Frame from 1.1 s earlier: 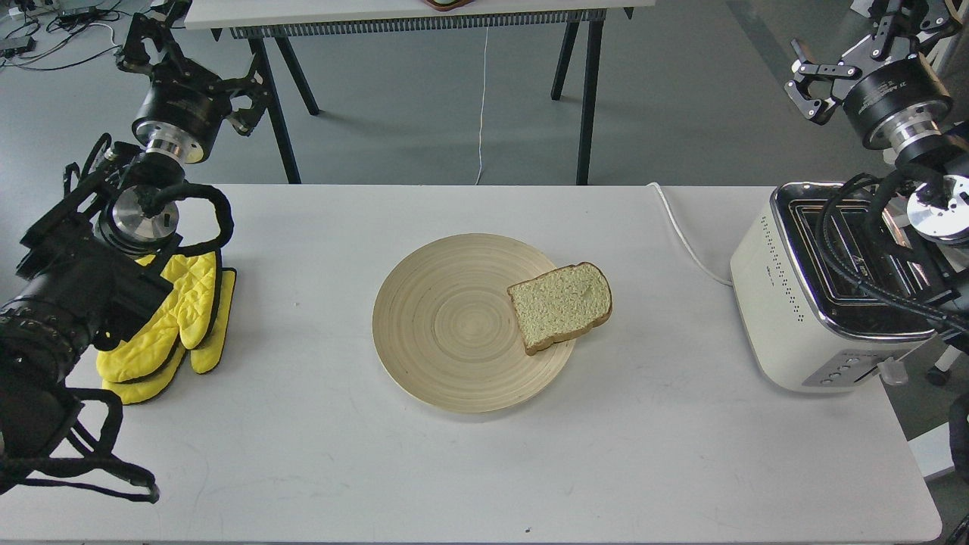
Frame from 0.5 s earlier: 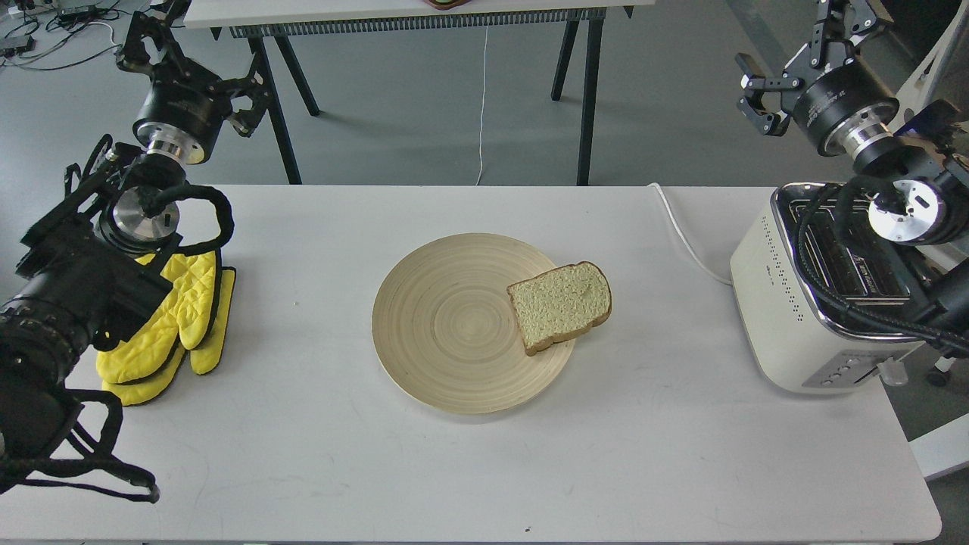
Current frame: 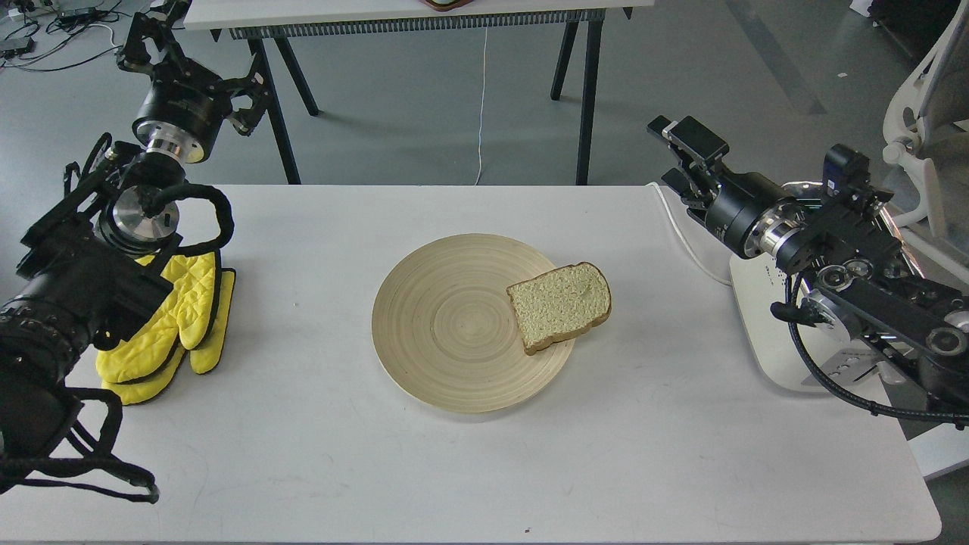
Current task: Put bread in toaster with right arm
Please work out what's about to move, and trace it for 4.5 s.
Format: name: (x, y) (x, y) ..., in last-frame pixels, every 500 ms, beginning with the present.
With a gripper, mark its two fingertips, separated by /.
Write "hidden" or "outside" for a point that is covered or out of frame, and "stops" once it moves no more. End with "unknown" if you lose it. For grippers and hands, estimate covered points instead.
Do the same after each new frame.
slice of bread: (560, 306) (560, 306) (560, 306) (614, 262) (688, 202) (793, 163) (883, 198) (870, 213) (863, 235) (842, 253)
robot's right gripper: (654, 146)/(669, 187) (601, 243)/(622, 272) (597, 263)/(613, 283) (591, 286)/(594, 289) (628, 214)/(630, 216) (852, 116)/(856, 117) (911, 161)/(917, 162) (888, 175)/(894, 176) (892, 191)/(911, 194) (859, 169)/(919, 180)

